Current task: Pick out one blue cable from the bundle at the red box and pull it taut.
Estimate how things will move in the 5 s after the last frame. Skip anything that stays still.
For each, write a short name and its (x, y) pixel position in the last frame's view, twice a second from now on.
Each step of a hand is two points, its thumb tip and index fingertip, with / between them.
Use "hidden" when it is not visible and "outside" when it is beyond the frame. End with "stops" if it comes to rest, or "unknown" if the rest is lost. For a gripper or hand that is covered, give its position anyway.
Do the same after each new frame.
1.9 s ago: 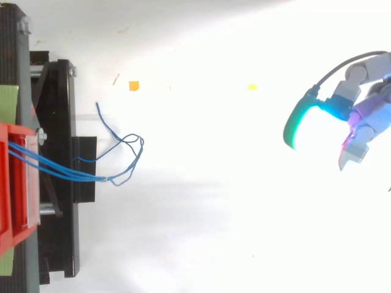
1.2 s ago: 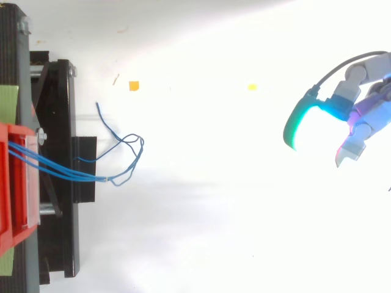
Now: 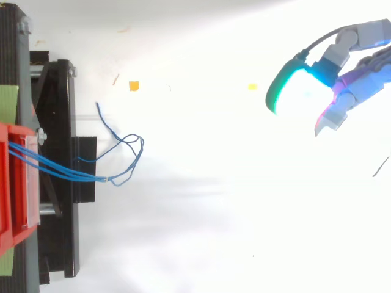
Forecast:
robot hand: (387, 138)/(285, 116) (330, 182)/(240, 150) (311, 193)/(216, 163) (291, 153)/(211, 131) (264, 135)/(200, 120) (219, 150)/(169, 136) (166, 169)/(129, 156) (122, 179)/(86, 168) (108, 186)/(67, 173) (108, 198)/(65, 182) (109, 208)/(71, 194)

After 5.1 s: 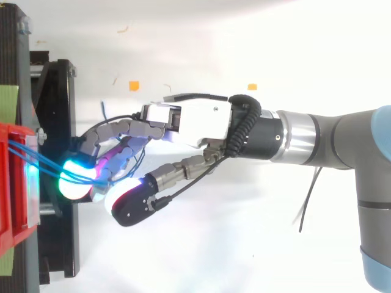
blue cable bundle: (93, 181) (95, 184) (95, 184) (96, 186) (96, 187) (95, 189) (95, 190) (96, 189) (97, 186) (99, 184) (102, 181)
robot hand: (109, 210)/(72, 197) (114, 217)/(84, 208) (112, 215)/(90, 209) (110, 215)/(92, 214) (108, 215)/(93, 219) (108, 219)/(91, 225) (98, 220)/(92, 233) (104, 204)/(95, 233) (100, 205)/(94, 229) (95, 206)/(94, 224) (96, 211)/(95, 221)

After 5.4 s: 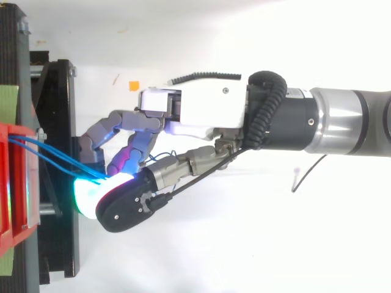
blue cable bundle: (105, 179) (103, 161) (106, 155) (110, 157) (110, 169) (110, 173) (111, 173) (112, 174) (112, 177) (113, 179) (113, 180)
robot hand: (97, 215)/(95, 218) (91, 180)/(98, 190) (97, 172)/(109, 182) (103, 178)/(115, 184) (104, 198)/(118, 199) (104, 211)/(116, 204) (96, 196)/(114, 205) (97, 199)/(113, 206) (103, 209)/(112, 208) (109, 219)/(111, 210) (112, 224)/(110, 211)

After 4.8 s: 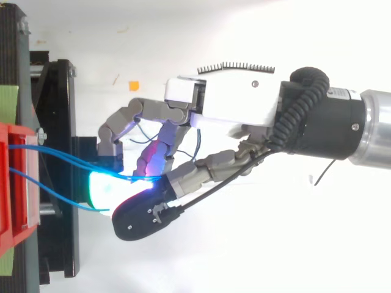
blue cable bundle: (113, 181) (113, 179) (113, 177) (114, 175) (115, 167) (124, 159) (135, 154) (151, 155) (166, 161) (179, 172) (186, 176)
robot hand: (112, 225)/(110, 211) (112, 223)/(110, 211) (112, 222)/(110, 210) (112, 221)/(111, 210) (111, 205)/(108, 200) (130, 197)/(130, 194) (154, 194)/(154, 190) (182, 195)/(184, 190) (205, 192)/(213, 189) (222, 190)/(235, 192) (227, 196)/(243, 198)

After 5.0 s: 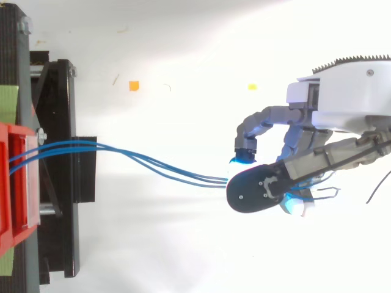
blue cable bundle: (186, 176) (190, 181) (195, 182) (210, 183) (193, 184) (194, 176) (203, 165) (193, 154) (197, 138) (199, 131) (194, 134)
robot hand: (227, 196)/(243, 198) (221, 198)/(239, 203) (206, 202)/(225, 212) (197, 199)/(214, 220) (192, 205)/(209, 224) (190, 199)/(209, 215) (189, 188)/(210, 205) (171, 175)/(194, 194) (163, 157)/(187, 177) (164, 156)/(185, 167) (167, 161)/(187, 167)

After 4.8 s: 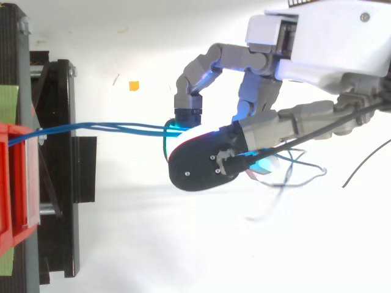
blue cable bundle: (196, 134) (190, 134) (200, 97) (208, 90) (208, 103) (208, 116) (210, 137) (206, 171) (202, 178) (197, 184) (192, 191)
robot hand: (169, 172)/(185, 168) (166, 144)/(190, 164) (180, 77)/(203, 110) (178, 78)/(200, 106) (184, 105)/(206, 118) (181, 121)/(203, 136) (178, 142)/(200, 161) (186, 174)/(206, 197) (185, 181)/(201, 201) (185, 189)/(197, 205) (185, 196)/(192, 209)

